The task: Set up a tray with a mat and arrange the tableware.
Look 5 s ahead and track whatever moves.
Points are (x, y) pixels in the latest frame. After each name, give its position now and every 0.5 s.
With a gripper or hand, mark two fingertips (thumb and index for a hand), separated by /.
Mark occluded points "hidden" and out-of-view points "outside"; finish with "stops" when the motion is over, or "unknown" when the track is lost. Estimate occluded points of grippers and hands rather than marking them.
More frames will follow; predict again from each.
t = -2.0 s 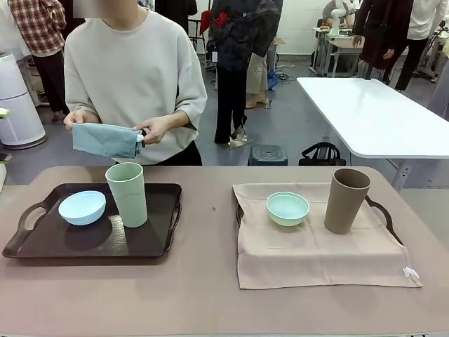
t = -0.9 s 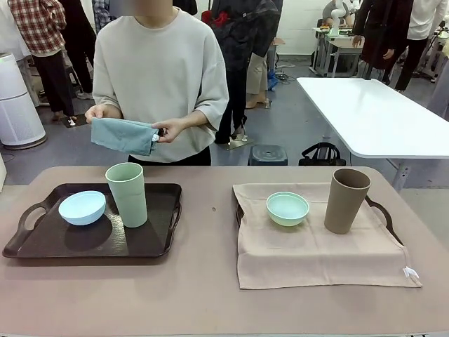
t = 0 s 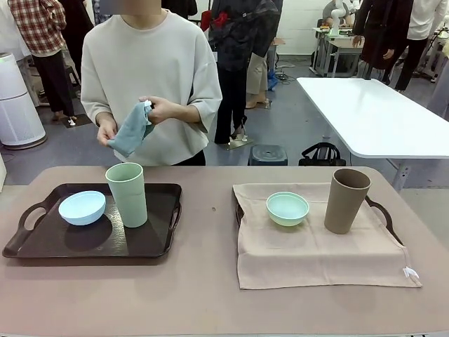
blue cloth mat: (131, 130) (144, 126) (140, 136) (142, 137) (141, 136) (140, 136) (140, 137) (136, 135) (131, 134) (127, 133) (133, 131)
hand on the left: (112, 138)/(108, 145) (130, 143)/(130, 150) (123, 117)/(126, 126) (126, 111)/(133, 100) (125, 109)/(131, 102) (126, 108)/(131, 103) (127, 106)/(131, 103) (111, 97)/(112, 96) (95, 89)/(93, 90) (99, 82)/(100, 84) (118, 84)/(122, 87)
hand on the right: (139, 98)/(145, 107) (140, 93)/(145, 102) (140, 100)/(142, 109) (135, 105)/(133, 113) (132, 101)/(134, 110) (132, 100)/(137, 108) (141, 106)/(145, 113) (155, 122)/(157, 129) (170, 137)/(169, 145) (173, 135)/(175, 144) (152, 109)/(151, 118)
robot's left gripper: outside outside outside (3, 128)/outside (14, 129)/outside (28, 128)/outside (41, 152)/(1, 147) (53, 165)/(17, 162) (60, 166)/(26, 164) (61, 167)/(27, 165) (61, 174)/(30, 170)
robot's right gripper: outside outside (344, 171)/(331, 164) (276, 174)/(263, 182) (270, 172)/(257, 181) (254, 176)/(249, 192) (204, 184)/(200, 205) (169, 179)/(162, 201) (161, 181)/(151, 199) (159, 182)/(150, 201) (151, 191)/(144, 209)

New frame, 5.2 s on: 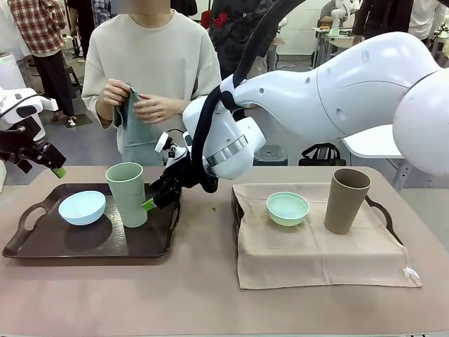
light blue bowl: (82, 208) (82, 208) (82, 208) (82, 208) (82, 208) (82, 206) (74, 201) (52, 171) (40, 153) stops
tall green cup: (128, 194) (126, 194) (125, 195) (123, 195) (123, 195) (123, 195) (117, 190) (88, 163) (71, 138) (69, 134) (68, 135)
blue cloth mat: (138, 130) (143, 129) (145, 131) (145, 132) (141, 131) (137, 130) (132, 134) (127, 126) (121, 134) (105, 165) (100, 195)
hand on the left: (126, 87)/(130, 90) (129, 91)/(134, 96) (135, 94)/(138, 99) (140, 96)/(140, 101) (136, 96)/(135, 103) (125, 95)/(124, 102) (106, 98)/(101, 101) (75, 77)/(74, 82) (45, 88)/(44, 94) (23, 149)/(18, 156) (6, 184)/(0, 196)
hand on the right: (139, 95)/(134, 105) (143, 97)/(140, 100) (145, 98)/(145, 103) (147, 98)/(148, 105) (147, 98)/(143, 104) (151, 97)/(145, 102) (165, 117)/(160, 124) (182, 104)/(180, 113) (191, 108)/(188, 117) (181, 154)/(175, 162) (170, 192)/(166, 203)
robot's left gripper: (62, 176)/(31, 171) (72, 194)/(43, 188) (76, 198)/(49, 191) (83, 200)/(57, 195) (83, 204)/(63, 200) (74, 204)/(67, 203) (61, 201)/(60, 201) (37, 172)/(35, 172) (19, 147)/(17, 147) (22, 152)/(20, 152) (22, 152)/(20, 151)
robot's right gripper: (150, 189)/(143, 206) (133, 197)/(127, 215) (126, 201)/(121, 218) (124, 202)/(119, 219) (122, 203)/(119, 218) (119, 210)/(119, 212) (122, 202)/(119, 217) (96, 176)/(92, 195) (82, 142)/(75, 166) stops

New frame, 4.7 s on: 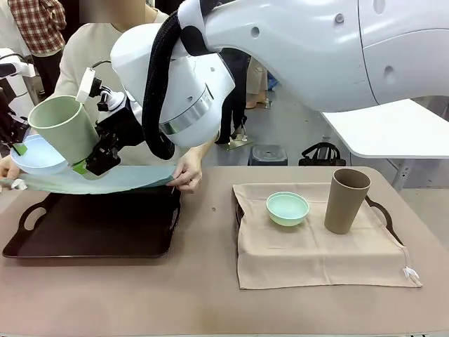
light blue bowl: (40, 154) (40, 154) (40, 154) (40, 154) (40, 154) (40, 154) (40, 154) (40, 154) (48, 168) (55, 182) (63, 191)
tall green cup: (68, 135) (68, 135) (68, 135) (68, 135) (68, 135) (68, 135) (68, 135) (68, 135) (91, 142) (113, 149) (128, 174)
blue cloth mat: (96, 179) (98, 202) (96, 221) (95, 231) stops
hand on the left: (13, 178)/(9, 185) (0, 199)/(0, 210) (20, 197)/(15, 207) (43, 189)/(35, 196) (87, 172)/(81, 176) (129, 160)/(127, 165) outside outside outside (135, 166)/(133, 173) (140, 162)/(138, 172)
hand on the right: (173, 176)/(166, 185) (166, 204)/(161, 216) (175, 194)/(181, 209) (180, 183)/(190, 196) (186, 169)/(188, 175) (198, 159)/(197, 165) (204, 162)/(206, 168) (210, 165)/(215, 172) (215, 165)/(220, 172) (221, 166)/(225, 173) (226, 163)/(230, 171)
robot's left gripper: (22, 152)/(20, 151) (22, 152)/(20, 151) (22, 152)/(20, 151) (22, 152)/(20, 151) (22, 152)/(20, 151) (22, 152)/(20, 151) (22, 152)/(20, 151) (22, 152)/(20, 151) (24, 155)/(22, 154) (41, 182)/(39, 182) (54, 193)/(52, 193)
robot's right gripper: (82, 145)/(75, 169) (82, 145)/(75, 169) (82, 145)/(75, 169) (82, 145)/(75, 169) (82, 145)/(75, 169) (82, 145)/(75, 169) (82, 145)/(75, 169) (82, 145)/(75, 169) (81, 147)/(74, 170) (113, 163)/(106, 180) (130, 197)/(123, 214)

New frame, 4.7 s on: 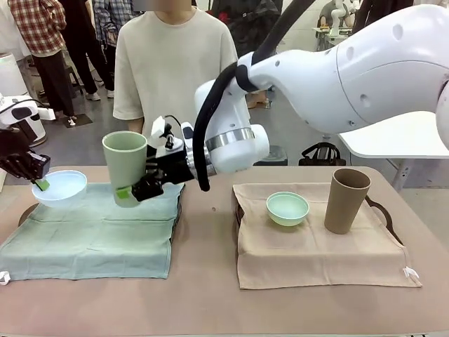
light blue bowl: (60, 188) (65, 192) (72, 197) (79, 205) (83, 211) stops
tall green cup: (126, 167) (129, 179) (133, 191) (136, 201) (137, 205) (140, 203) stops
hand on the right: (227, 162)/(231, 171) (226, 164)/(230, 171) (224, 164)/(228, 172) (222, 164)/(226, 172) (220, 164)/(224, 171) (219, 164)/(223, 171) stops
robot's left gripper: (46, 188)/(44, 188) (55, 194)/(53, 194) (57, 199)/(56, 199) (66, 204)/(65, 204) (76, 210)/(66, 208) (78, 207)/(60, 205) (76, 205)/(56, 202) (62, 190)/(36, 183) (60, 167)/(28, 157) (64, 169)/(27, 164) (64, 171)/(27, 165)
robot's right gripper: (125, 180)/(118, 197) (130, 198)/(124, 214) (136, 203)/(130, 219) (136, 210)/(131, 227) (139, 211)/(134, 231) (149, 210)/(142, 231) (165, 200)/(153, 220) (204, 182)/(184, 196) (241, 187)/(207, 196) (247, 191)/(200, 202) (245, 191)/(199, 202)

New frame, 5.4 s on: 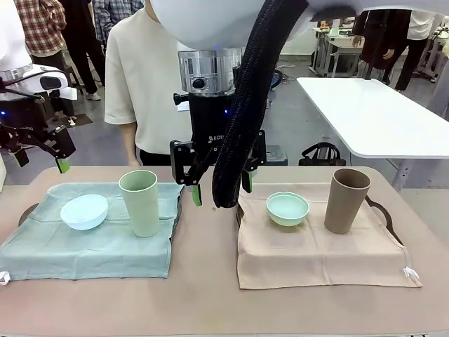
robot's left gripper: (64, 171)/(27, 165) (64, 171)/(28, 165) (53, 164)/(26, 170) (47, 145)/(33, 164) (32, 135)/(28, 160) (34, 136)/(29, 161) (20, 138)/(19, 167) (17, 128)/(25, 162) outside outside outside
robot's right gripper: (245, 191)/(198, 202) (245, 190)/(198, 201) (278, 180)/(238, 162) (338, 144)/(324, 93) (408, 105)/(417, 39) (412, 105)/(421, 37) outside outside outside outside outside

